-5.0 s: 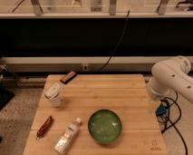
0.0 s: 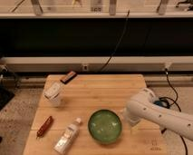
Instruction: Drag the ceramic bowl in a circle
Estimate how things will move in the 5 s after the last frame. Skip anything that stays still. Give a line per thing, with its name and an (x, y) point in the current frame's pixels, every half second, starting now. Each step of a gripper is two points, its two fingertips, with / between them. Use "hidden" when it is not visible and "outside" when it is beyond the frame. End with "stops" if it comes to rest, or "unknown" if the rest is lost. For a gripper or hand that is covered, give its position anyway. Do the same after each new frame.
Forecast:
robot's right gripper: (132, 134)/(119, 114) (132, 134)/(119, 115) (132, 134)/(119, 115) (132, 135)/(119, 116) (131, 135)/(118, 116) (131, 135)/(118, 116) (130, 134)/(117, 116) (129, 134)/(116, 115) (129, 133)/(116, 115) (128, 132)/(115, 114) (130, 132)/(114, 115)

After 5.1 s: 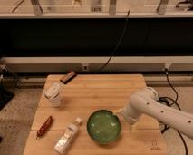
green ceramic bowl: (104, 127) (103, 125) (103, 124) (103, 122) (103, 120) (102, 119) (102, 117) (102, 115) (101, 114) (101, 112) (101, 111)
robot's right gripper: (130, 132)/(114, 115) (130, 137)/(112, 121) (128, 140)/(111, 127) (123, 138)/(116, 134) (119, 133)/(118, 132) (118, 129)/(116, 128) (118, 125)/(117, 125) (116, 123)/(114, 122) (113, 121)/(112, 121) (113, 120)/(112, 119) (114, 119)/(113, 118)

